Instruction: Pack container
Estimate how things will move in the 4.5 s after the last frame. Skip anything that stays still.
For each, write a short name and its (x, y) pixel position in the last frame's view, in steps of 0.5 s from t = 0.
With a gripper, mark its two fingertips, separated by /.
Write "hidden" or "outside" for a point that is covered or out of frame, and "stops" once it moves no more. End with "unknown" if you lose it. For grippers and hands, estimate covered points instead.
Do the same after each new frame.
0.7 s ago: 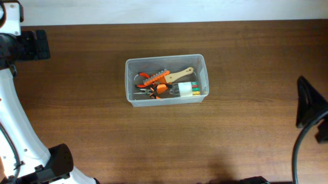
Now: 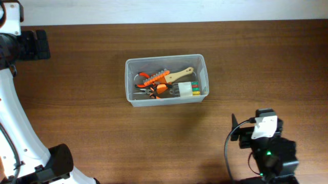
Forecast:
robot's left gripper: (13, 43)/(51, 42) (13, 43)/(51, 42) (13, 43)/(51, 42) (13, 43)/(51, 42) (25, 53)/(62, 53) (46, 68)/(86, 71) (74, 111)/(104, 113) (78, 117)/(107, 118) stops
robot's right gripper: (233, 115)/(263, 111) (231, 119)/(259, 118) (231, 120)/(259, 119) (230, 122)/(256, 121) stops

